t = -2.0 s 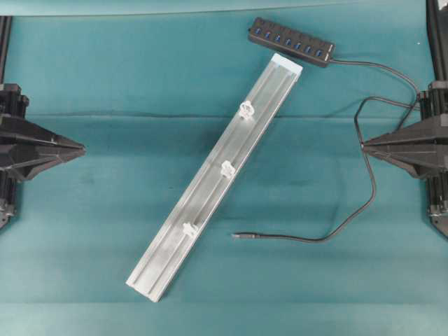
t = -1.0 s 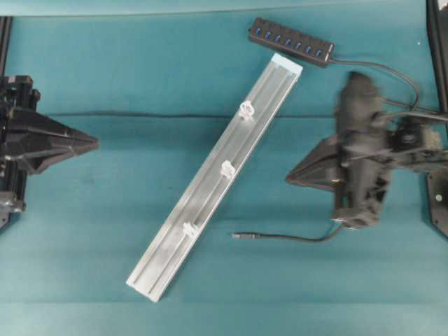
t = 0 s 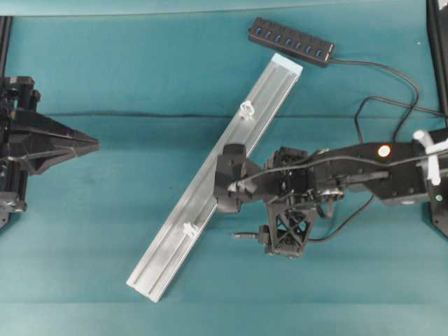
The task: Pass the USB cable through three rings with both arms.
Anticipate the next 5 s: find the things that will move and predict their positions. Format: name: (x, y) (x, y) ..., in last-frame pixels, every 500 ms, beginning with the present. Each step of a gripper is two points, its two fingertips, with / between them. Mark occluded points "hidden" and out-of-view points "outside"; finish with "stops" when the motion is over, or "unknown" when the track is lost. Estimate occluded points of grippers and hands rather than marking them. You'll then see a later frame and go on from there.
black USB cable: (364, 151) (364, 151) (364, 151) (364, 151) (364, 152) (363, 153) (363, 152) (368, 141) (373, 106) (381, 76) (389, 70)
robot's left gripper: (92, 142)/(92, 142) (93, 142)/(93, 142) (93, 142)/(93, 142) (92, 142)/(92, 142) (93, 142)/(93, 142) (93, 141)/(93, 141) (92, 139)/(92, 139) (91, 141)/(91, 141) (87, 140)/(87, 140) (84, 142)/(84, 142) (83, 141)/(83, 141)
robot's right gripper: (262, 241)/(266, 194) (255, 254)/(258, 209) (258, 258)/(260, 215) (264, 257)/(265, 215) (270, 255)/(270, 218) (270, 246)/(270, 240) (270, 246)/(270, 240) (262, 209)/(262, 203) (278, 139)/(277, 132) (296, 58)/(296, 52) (317, 35)/(315, 29)

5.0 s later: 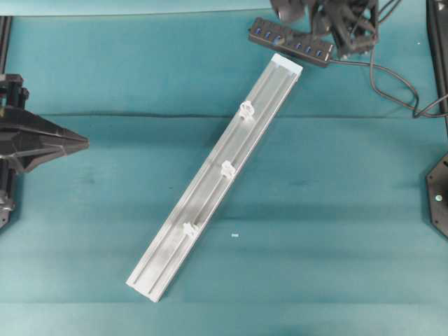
black USB cable: (389, 70) (389, 71) (386, 71) (382, 71) (379, 71) (376, 72) (374, 72) (371, 72) stops
robot's left gripper: (83, 141)/(83, 141) (78, 137)/(78, 137) (72, 135)/(72, 135) (73, 135)/(73, 135) (73, 135)/(73, 135) (73, 135)/(73, 135) (74, 135)/(74, 135) (99, 130)/(99, 131) (144, 79)/(158, 122) (196, 95)/(215, 128) (219, 101)/(238, 135)
robot's right gripper: (317, 35)/(315, 29) (309, 49)/(306, 43) (301, 60)/(298, 56) (288, 70)/(285, 66) (279, 81)/(275, 77) (271, 90)/(267, 86) (262, 98)/(259, 94) (260, 107)/(256, 102) (254, 106)/(251, 102) stops

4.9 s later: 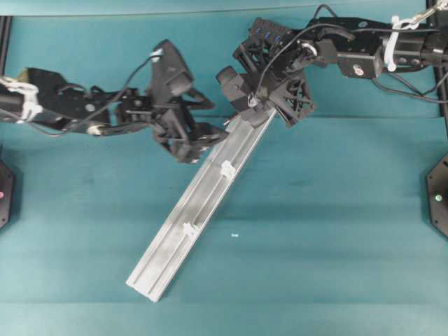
black USB cable: (369, 73) (369, 73) (369, 73) (369, 73) (369, 73) (369, 73) (368, 73) (365, 75) (362, 76) stops
robot's left gripper: (215, 101)/(234, 135) (224, 104)/(243, 137) (231, 105)/(249, 137) (229, 106)/(245, 137) (234, 115)/(242, 130) (237, 119)/(239, 123) (234, 121)/(236, 124) (228, 131)/(230, 134) (222, 130)/(223, 133) stops
robot's right gripper: (254, 106)/(251, 101) (254, 106)/(250, 101) (254, 106)/(250, 101) (254, 106)/(250, 101) (254, 106)/(250, 101) (254, 106)/(250, 102) (253, 109)/(245, 97) (266, 123)/(251, 88) (263, 119)/(248, 82) (245, 131)/(231, 96) (237, 123)/(231, 107)

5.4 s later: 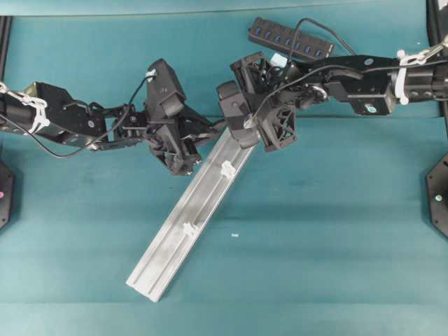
black USB cable: (360, 76) (359, 77) (358, 77) (357, 79) (356, 80) (355, 81) (354, 82) (352, 84) (350, 87) stops
robot's left gripper: (220, 128)/(222, 132) (216, 124)/(225, 145) (186, 135)/(198, 171) (156, 136)/(167, 172) (153, 134)/(163, 171) (150, 138)/(159, 176) (138, 142)/(145, 180) (138, 142)/(145, 180) (139, 143)/(146, 181) (156, 145)/(163, 183) (195, 156)/(208, 188)
robot's right gripper: (232, 118)/(230, 112) (233, 120)/(231, 114) (245, 126)/(242, 121) (250, 133)/(246, 128) (253, 140)/(249, 136) (254, 142)/(250, 138) (252, 144)/(247, 139) (249, 149)/(245, 145) (241, 158)/(237, 154) (235, 163)/(231, 159) (234, 163)/(230, 159)

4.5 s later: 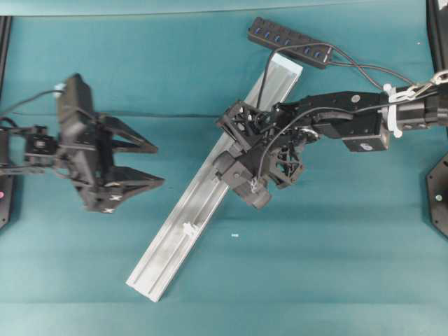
black USB cable: (348, 90) (348, 90) (348, 90) (348, 90) (348, 90) (348, 91) (346, 93) (342, 96) stops
robot's left gripper: (155, 145)/(162, 183) (194, 156)/(207, 188) (210, 162)/(224, 192) (218, 164)/(231, 191) (225, 172)/(228, 180) (223, 175)/(225, 179) (222, 183)/(224, 188) (207, 186)/(208, 190) (207, 192)/(209, 196) stops
robot's right gripper: (235, 163)/(231, 159) (234, 164)/(230, 159) (234, 163)/(230, 159) (234, 164)/(230, 159) (234, 164)/(230, 159) (234, 165)/(230, 160) (245, 176)/(222, 146) (248, 169)/(226, 139) (236, 181)/(215, 153) (229, 189)/(210, 165) (220, 180)/(217, 176)

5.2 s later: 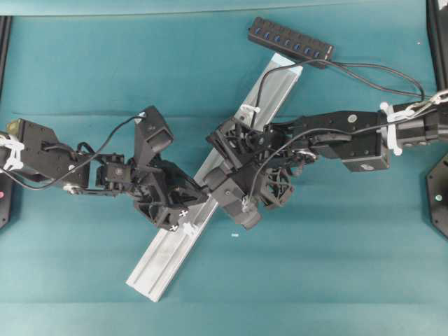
black USB cable: (340, 98) (340, 98) (338, 101) (336, 104) (335, 106) (333, 109) (331, 114) (329, 118) (327, 122) stops
robot's left gripper: (207, 191)/(209, 195) (201, 177)/(216, 206) (174, 173)/(186, 206) (134, 184)/(143, 221) (129, 190)/(136, 227) (129, 190)/(136, 227) (129, 190)/(137, 228) (131, 190)/(138, 227) (145, 202)/(152, 239) (160, 218)/(169, 253) (181, 225)/(193, 260)
robot's right gripper: (221, 181)/(218, 177) (222, 181)/(219, 177) (223, 179)/(220, 175) (216, 191)/(212, 188) (213, 195)/(209, 192) (212, 201)/(208, 198) (204, 206)/(200, 203) (202, 216)/(198, 212) (196, 220)/(192, 217) stops

